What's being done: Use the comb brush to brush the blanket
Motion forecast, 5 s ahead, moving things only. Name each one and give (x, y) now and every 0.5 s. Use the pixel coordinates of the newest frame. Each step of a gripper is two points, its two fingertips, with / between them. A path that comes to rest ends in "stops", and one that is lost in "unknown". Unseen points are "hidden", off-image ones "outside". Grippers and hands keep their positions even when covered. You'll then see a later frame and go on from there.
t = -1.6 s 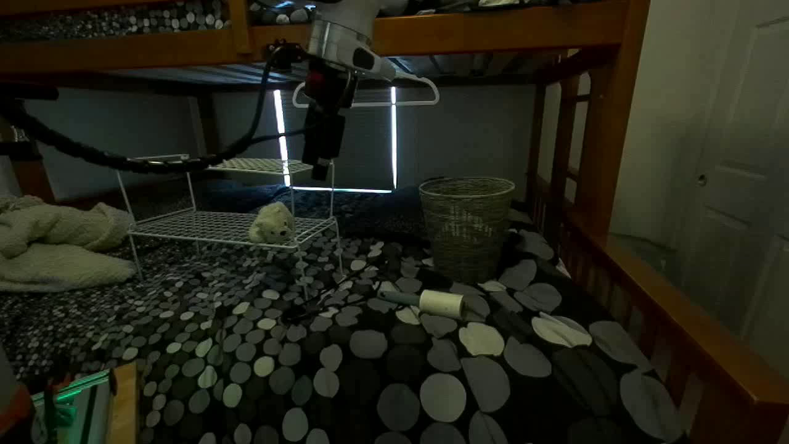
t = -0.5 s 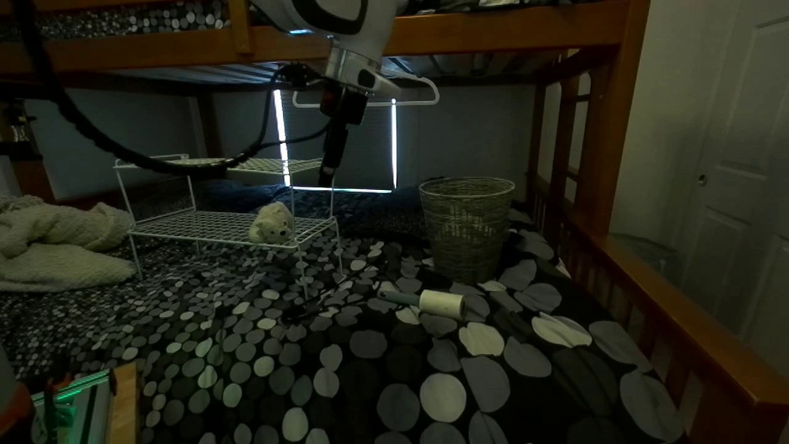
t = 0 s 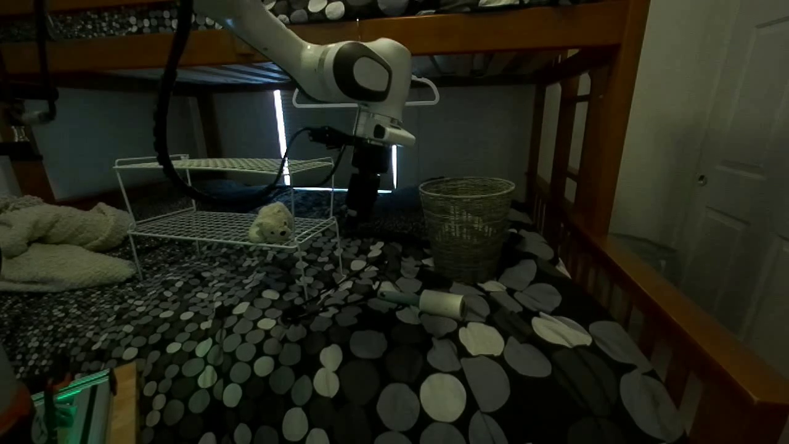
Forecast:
lint roller with teal handle: (425, 302) (425, 302) (425, 302) (425, 302) (425, 302) (425, 302) (426, 301) (430, 292) (436, 279) (443, 272) (454, 287)
gripper: (352, 228)/(363, 221) (379, 254)/(392, 249) (382, 251)/(395, 246) (398, 279)/(407, 264) (398, 300)/(406, 282) (401, 303)/(408, 286) (404, 306)/(408, 295) (407, 300)/(409, 295) (413, 281)/(415, 277) (418, 272)/(418, 269) (438, 293)/(436, 290)

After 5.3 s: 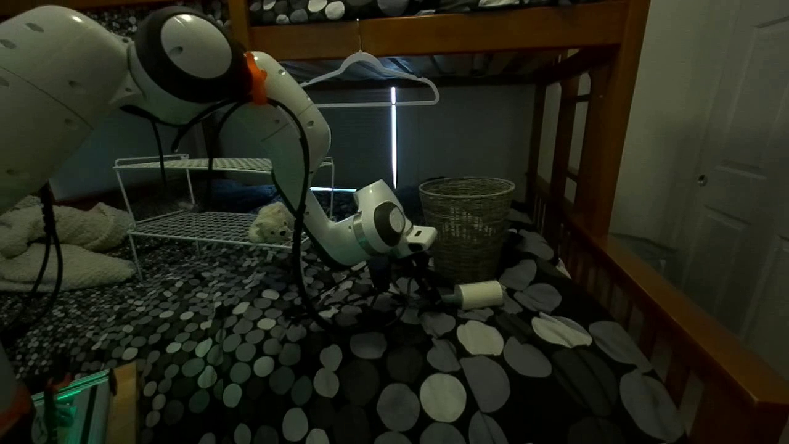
lint roller with teal handle: (461, 297) (463, 308) (466, 328) (475, 337) (493, 322) (455, 263) (435, 283) (428, 302) (433, 313) (438, 323) (449, 322)
gripper: (441, 308)/(439, 304) (441, 322)/(440, 317) (441, 338)/(440, 332) (441, 356)/(443, 348) (463, 316)/(464, 309) (431, 262)/(430, 257) (413, 284)/(412, 279) (405, 322)/(404, 317) (411, 337)/(411, 331) (411, 349)/(412, 343) (411, 356)/(413, 350)

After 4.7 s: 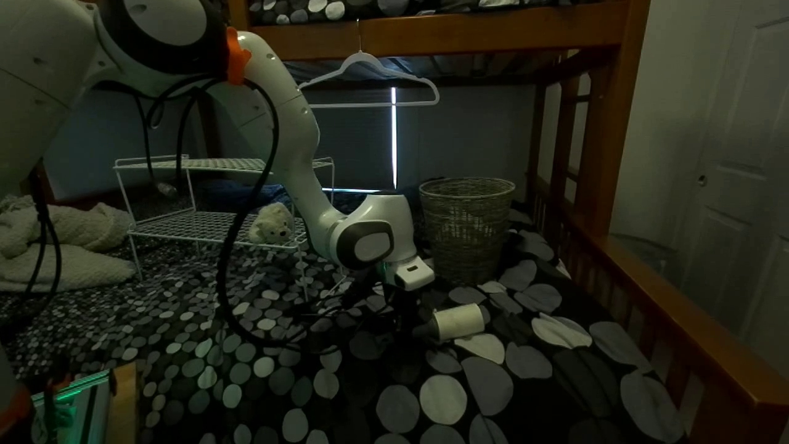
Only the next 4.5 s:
lint roller with teal handle: (439, 327) (453, 319) (464, 305) (445, 253) (420, 260) (442, 273) (439, 292) stops
gripper: (410, 352)/(412, 346) (414, 353)/(417, 347) (443, 295)/(443, 290) (427, 251)/(426, 247) (406, 259)/(404, 255) (428, 272)/(426, 269) (420, 299)/(419, 295) (419, 307)/(417, 298) (387, 266)/(384, 251) (369, 244)/(357, 235)

